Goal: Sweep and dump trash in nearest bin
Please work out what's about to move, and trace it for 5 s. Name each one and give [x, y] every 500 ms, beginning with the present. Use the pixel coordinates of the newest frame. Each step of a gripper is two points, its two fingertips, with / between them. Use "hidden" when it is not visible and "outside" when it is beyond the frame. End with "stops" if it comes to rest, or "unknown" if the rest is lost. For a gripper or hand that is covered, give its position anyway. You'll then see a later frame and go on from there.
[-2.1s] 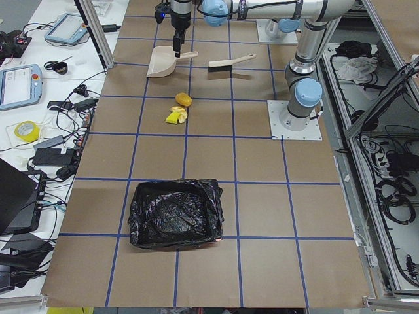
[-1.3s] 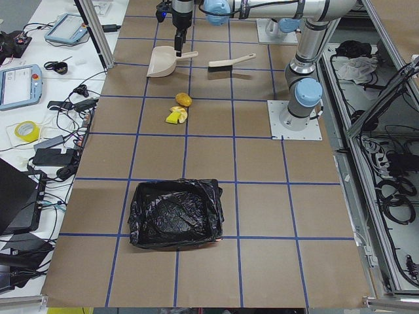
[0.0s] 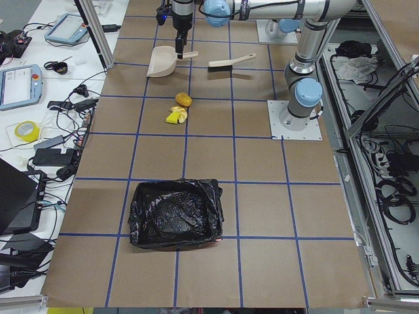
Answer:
beige dustpan: [166, 61] [166, 61] [166, 61] [166, 61] [166, 61] [166, 61] [166, 60] [166, 59] [166, 58] [151, 51] [137, 54]
robot's left gripper: [180, 59]/[184, 47] [172, 63]/[175, 50] [153, 62]/[157, 48] [151, 54]/[155, 41] [161, 54]/[166, 43] [173, 57]/[177, 46] [181, 60]/[186, 50] [184, 61]/[187, 54] [186, 60]/[188, 56] [178, 53]/[179, 49] [158, 61]/[161, 57]
robot's right gripper: outside outside [205, 6]/outside [216, 26]/[214, 17] [228, 44]/[224, 35] [232, 54]/[228, 46] [231, 66]/[228, 57] [236, 67]/[233, 59] [238, 65]/[236, 58] stops

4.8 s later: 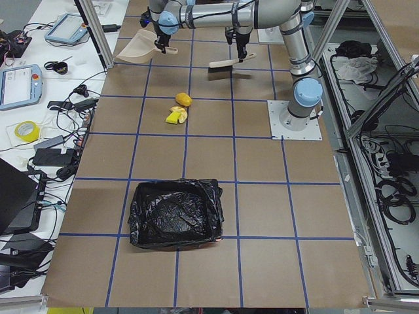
beige dustpan: [142, 48] [135, 64] [148, 98] [158, 118] [168, 134] [174, 141] [177, 140] stops
hand brush with black bristles: [228, 63] [227, 63] [225, 57] [216, 55] [205, 55] [200, 62] [199, 74] [198, 85] [196, 93] [193, 98] [190, 103]
orange oval bread roll: [183, 99] [183, 99] [183, 99] hidden hidden hidden hidden hidden hidden hidden [175, 112]
robot's left gripper: [166, 53]/[169, 49] [155, 73]/[159, 69] [160, 107]/[166, 103] [158, 139]/[166, 138] [156, 152]/[164, 152] [157, 156]/[164, 157] [163, 158]/[170, 158] stops
robot's right gripper: [239, 63]/[238, 60] [238, 62]/[237, 59] [233, 55]/[232, 52] [226, 48]/[225, 45] [219, 51]/[219, 48] [210, 62]/[210, 59] [212, 76]/[212, 72] [210, 88]/[211, 84] [208, 95]/[209, 91] [202, 100]/[203, 97] [198, 106]/[200, 103]

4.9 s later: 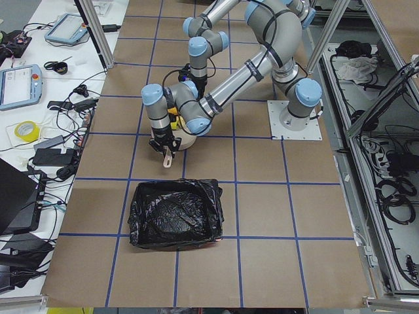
beige dustpan: [179, 139] [179, 139] [179, 139] [179, 139] [178, 138] [178, 138] [177, 137] [174, 136] [169, 133] [163, 129] [159, 133]
hand brush with black bristles: [191, 102] [189, 107] [188, 112] [188, 115] [188, 115] [188, 113] [188, 110] [189, 99] [187, 86] [186, 72] [187, 61]
orange oval bread roll: [175, 111] [175, 117] [174, 122] [172, 126] [171, 127] [170, 127] [170, 127] [168, 125] [163, 123] [156, 121] [150, 125]
pale curved croissant: [180, 120] [180, 126] [181, 131] [180, 134] [181, 136] [181, 136] [180, 135] [178, 134] [175, 132] [171, 128] [167, 132]
yellow sponge piece: [173, 124] [173, 130] [174, 135] [174, 138] [174, 139] [174, 139] [174, 139] [172, 138] hidden hidden hidden
robot's left gripper: [166, 157]/[173, 157] [166, 157]/[173, 157] [166, 157]/[173, 157] [166, 157]/[173, 157] [166, 157]/[173, 157] [166, 157]/[173, 157] [166, 157]/[173, 157] [165, 156]/[172, 156] [161, 151]/[168, 151] [159, 150]/[166, 150] [162, 166]/[171, 163]
robot's right gripper: [199, 105]/[200, 102] [196, 111]/[198, 108] [194, 114]/[195, 112] [193, 118]/[195, 116] [194, 121]/[195, 119] [196, 119]/[197, 117] [198, 115]/[199, 112] [199, 103]/[200, 100] [192, 80]/[193, 77] [193, 65]/[194, 62] [211, 49]/[211, 47]

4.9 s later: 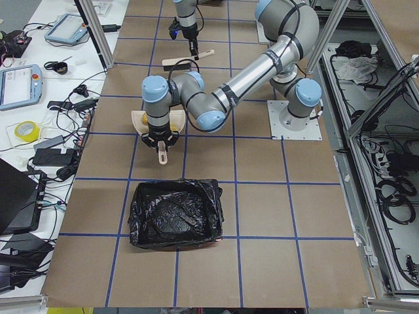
beige dustpan: [159, 126] [157, 161] [154, 197] [153, 225] [153, 224] [145, 216] [137, 208] [129, 178] [122, 131] [122, 100] [128, 79]
hand brush with black bristles: [185, 61] [198, 60] [211, 58] [222, 57] [223, 60] stops
orange oval bread roll: [150, 119] [150, 151] [151, 183] [151, 208] hidden hidden [174, 194] stops
pale curved croissant: [168, 126] [166, 159] [165, 192] [164, 217] [168, 210] [176, 205] [184, 201] [187, 200] stops
yellow sponge piece: hidden hidden hidden [169, 224] [164, 218] [162, 211] [159, 203] stops
robot's left gripper: [160, 160]/[168, 158] [178, 194]/[186, 190] [190, 233]/[199, 227] [179, 254]/[188, 249] [168, 253]/[178, 251] [153, 250]/[164, 250] [134, 237]/[145, 240] [120, 193]/[131, 197] [130, 152]/[141, 154] [139, 116]/[147, 116] [152, 87]/[158, 85]
robot's right gripper: [206, 51]/[206, 48] [225, 48]/[225, 45] [231, 56]/[231, 53] [232, 58]/[232, 56] [234, 60]/[233, 57] [233, 62]/[233, 59] [233, 63]/[232, 58] [231, 63]/[230, 53] [221, 55]/[220, 44] [197, 29]/[196, 20] [181, 0]/outside

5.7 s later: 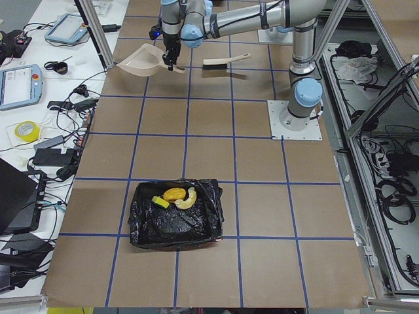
beige dustpan: [145, 61] [153, 61] [161, 61] [169, 61] stops
robot's left gripper: [177, 69]/[179, 65] [185, 66]/[187, 62] [189, 64]/[190, 60] [192, 63]/[193, 59] [192, 63]/[193, 59] [191, 62]/[192, 58] [190, 62]/[191, 58] [190, 62]/[191, 54] [186, 59]/[187, 48] [172, 66]/[172, 53] [172, 73]/[174, 59]

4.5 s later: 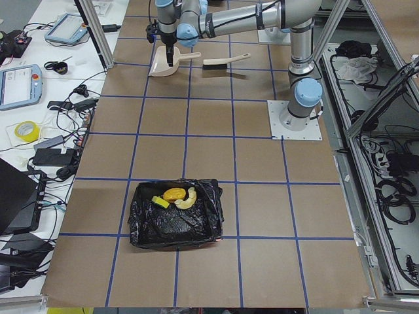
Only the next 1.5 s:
robot's left gripper: [172, 66]/[173, 53] [172, 73]/[173, 59] [181, 70]/[182, 57] [184, 70]/[186, 57]

